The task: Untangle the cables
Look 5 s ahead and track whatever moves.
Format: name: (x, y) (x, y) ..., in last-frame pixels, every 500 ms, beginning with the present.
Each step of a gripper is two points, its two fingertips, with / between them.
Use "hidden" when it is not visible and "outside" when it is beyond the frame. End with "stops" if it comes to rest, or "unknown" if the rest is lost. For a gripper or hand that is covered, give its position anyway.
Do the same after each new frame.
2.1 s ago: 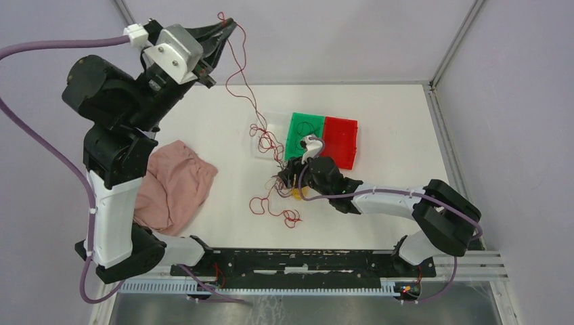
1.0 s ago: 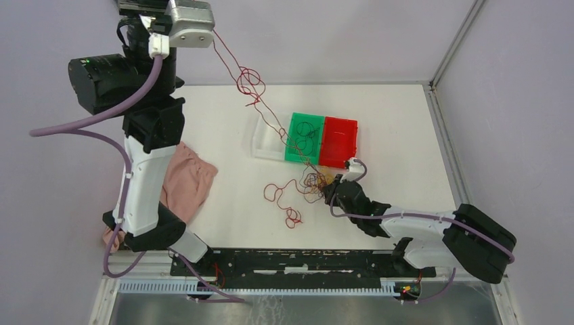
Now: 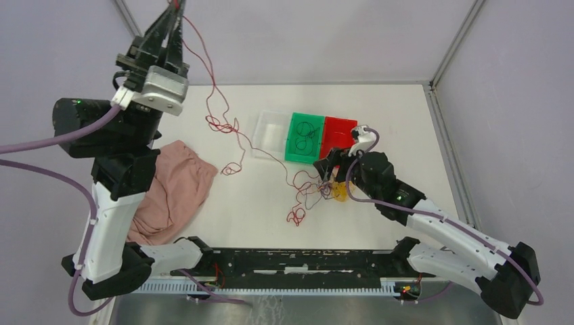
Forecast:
long red cable: (224, 121) (242, 113) (254, 108) (264, 103) (269, 100) (272, 107) (274, 125) (270, 145) (263, 164) (276, 157) (282, 158)
robot's left gripper: outside (233, 18)/(233, 18) (224, 15)/(224, 15) (207, 30)/(207, 30) (220, 12)/(220, 12) (216, 58)/(216, 58) (268, 83)/(268, 83) (264, 89)/(264, 89) (262, 95)/(262, 95) (261, 97)/(261, 97) (258, 96)/(263, 109)
robot's right gripper: (314, 162)/(333, 158) (280, 156)/(293, 144) (285, 155)/(287, 154) (332, 131)/(332, 131) (350, 134)/(350, 134) (329, 137)/(341, 135) (289, 133)/(298, 117) (270, 128)/(279, 112) (281, 123)/(294, 107) (272, 136)/(280, 117) (279, 110)/(279, 110)

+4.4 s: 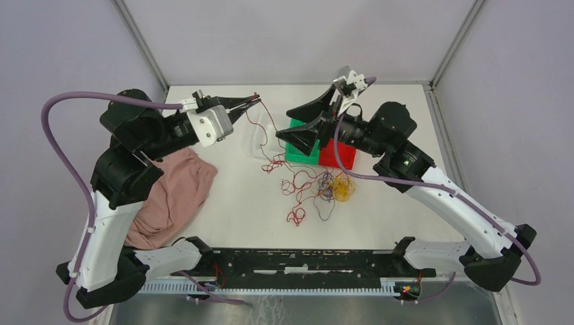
long red cable: (275, 157) (281, 158) (287, 159) (291, 158) (291, 158) (293, 155) (296, 143) (298, 133) (295, 141) (287, 132) (275, 107)
robot's left gripper: (261, 97)/(261, 97) (261, 97)/(261, 97) (253, 114)/(274, 143) (280, 129)/(294, 156) (285, 138)/(296, 159) (303, 151)/(303, 151) (297, 128)/(297, 128) (298, 121)/(298, 121) (299, 114)/(299, 114) (287, 85)/(287, 85) (276, 27)/(276, 27)
robot's right gripper: (277, 132)/(286, 113) (272, 118)/(272, 118) (290, 90)/(290, 90) (285, 91)/(285, 91) (281, 86)/(281, 86) (276, 96)/(278, 90) (308, 168)/(312, 138) (282, 159)/(289, 139) (271, 141)/(273, 138) (284, 157)/(286, 155) (288, 165)/(292, 162)

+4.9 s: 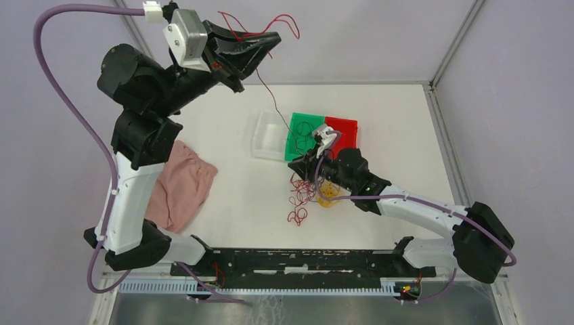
long red cable: (278, 106) (258, 110) (237, 115) (221, 115) (225, 96) (220, 88) (218, 86) (256, 112) (284, 155) (288, 159) (285, 162)
tangle of red, yellow and purple cables: (314, 194) (308, 194) (302, 193) stops
robot's left gripper: (279, 34)/(279, 34) outside outside outside outside outside outside (233, 63)/(234, 64) (276, 148)/(277, 150) (281, 149)/(283, 155) (277, 159)/(278, 162)
robot's right gripper: (289, 163)/(292, 160) (285, 172)/(291, 167) (293, 183)/(303, 178) (294, 171)/(305, 164) (269, 186)/(276, 170) (246, 196)/(252, 178) (242, 185)/(243, 184) (264, 154)/(264, 154) (274, 153)/(274, 153) (281, 156)/(281, 156) (288, 139)/(288, 139)

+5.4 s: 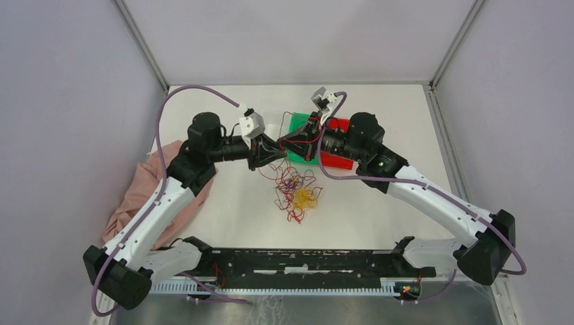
long red cable: (287, 153) (289, 147) (292, 143) (293, 137) (289, 128) (286, 119) (284, 107) (283, 91) (280, 73) (275, 65) (280, 84)
tangle of red, yellow and purple cables: (298, 194) (296, 194) (291, 188) (287, 184) (284, 183) stops
robot's left gripper: (286, 149)/(287, 154) (291, 153)/(291, 157) (289, 141)/(289, 141) (286, 119)/(286, 119) (285, 112)/(285, 112) (286, 112)/(286, 112) (286, 112)/(286, 112) (290, 100)/(290, 100) (284, 69)/(284, 69) (276, 54)/(276, 54) (279, 83)/(279, 83)
robot's right gripper: (277, 141)/(277, 141) (273, 137)/(273, 137) (272, 140)/(278, 130) (295, 171)/(303, 152) (283, 169)/(290, 155) (278, 157)/(286, 145) (267, 140)/(273, 134) (262, 147)/(266, 144) (272, 172)/(276, 169) (290, 178)/(298, 173) (303, 161)/(314, 156)

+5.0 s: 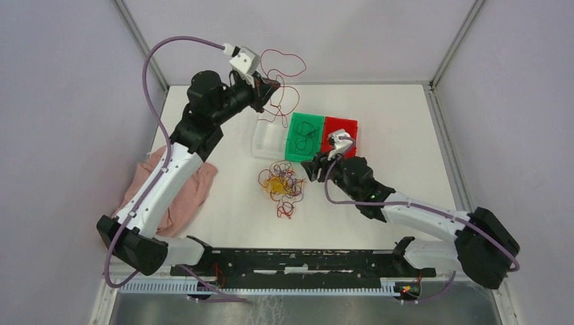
long red cable: (281, 85) (280, 93) (279, 100) (277, 116) (275, 123) (274, 131) stops
tangle of red, yellow and purple cables: (282, 186) (287, 191) (293, 196) stops
robot's left gripper: (278, 83)/(278, 83) (272, 85)/(272, 85) (279, 96)/(279, 96) (280, 108)/(280, 108) (272, 114)/(272, 114) (265, 124)/(270, 128) (259, 121)/(273, 134) (260, 96)/(274, 105) (256, 92)/(270, 98) (262, 104)/(273, 108) (264, 104)/(273, 106)
robot's right gripper: (301, 162)/(313, 157) (282, 181)/(289, 176) (301, 182)/(313, 176) (313, 149)/(329, 145) (313, 123)/(332, 121) (303, 115)/(319, 116) (303, 119)/(319, 120) (304, 123)/(319, 124) (306, 123)/(320, 124) (307, 127)/(320, 128) (308, 129)/(320, 130)

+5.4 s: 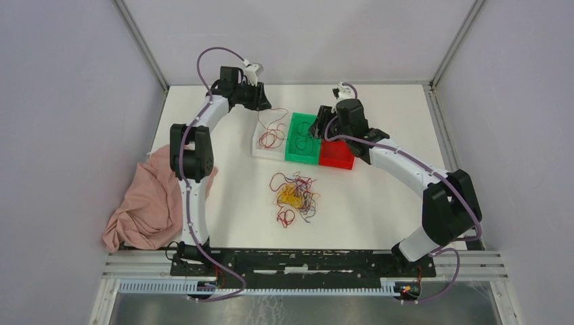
robot's left gripper: (267, 105)/(272, 107) (272, 108)/(272, 109) (271, 94)/(272, 95) (249, 107)/(260, 110) (255, 112)/(264, 112) (258, 109)/(265, 109) (261, 112)/(266, 111) (264, 109)/(266, 108) (264, 110)/(265, 110) (264, 103)/(264, 103) (260, 104)/(260, 104)
robot's right gripper: (311, 129)/(322, 129) (312, 130)/(322, 131) (314, 133)/(324, 133) (313, 132)/(326, 133) (313, 131)/(325, 133) (313, 131)/(324, 132) (313, 131)/(323, 132) (309, 131)/(319, 133) (279, 116)/(289, 120) (275, 122)/(286, 125) (273, 117)/(280, 120)

